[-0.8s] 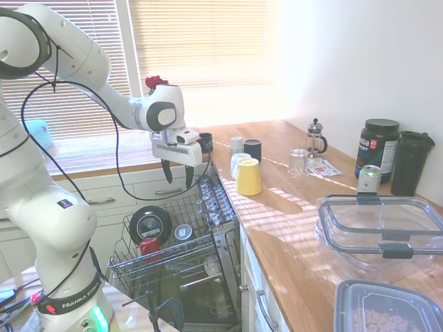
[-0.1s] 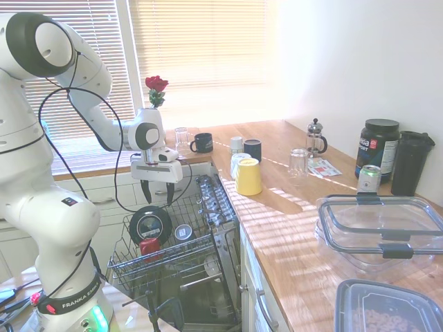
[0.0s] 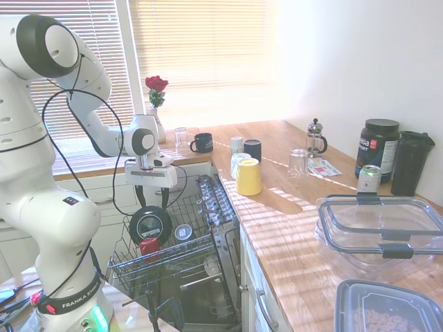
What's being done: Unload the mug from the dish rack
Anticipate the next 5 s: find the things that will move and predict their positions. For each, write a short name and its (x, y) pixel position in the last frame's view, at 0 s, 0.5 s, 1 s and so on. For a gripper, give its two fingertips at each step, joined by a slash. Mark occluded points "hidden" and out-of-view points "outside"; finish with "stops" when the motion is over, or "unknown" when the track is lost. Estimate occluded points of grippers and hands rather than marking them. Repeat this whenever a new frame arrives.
red mug: (150, 250) (150, 250) (150, 250) (150, 250) (150, 250) (150, 249) (150, 248) (151, 246) (152, 229) (163, 197) (186, 162)
gripper: (167, 207)/(149, 205) (148, 232)/(129, 231) (151, 246)/(132, 247) (155, 253)/(136, 254) (157, 255)/(138, 257) (153, 253)/(139, 255) (150, 257)/(146, 258) (149, 255)/(149, 255) (147, 239)/(147, 239) (157, 206)/(157, 206) (187, 168)/(187, 168)

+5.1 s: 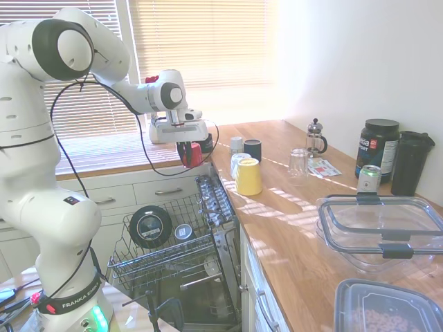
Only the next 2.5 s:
red mug: (192, 155) (207, 151) (217, 155) (224, 155) (226, 157) (228, 160)
gripper: (189, 163)/(189, 163) (204, 155)/(204, 155) (215, 161)/(215, 161) (222, 160)/(222, 160) (226, 161)/(226, 161) (232, 153)/(226, 153)

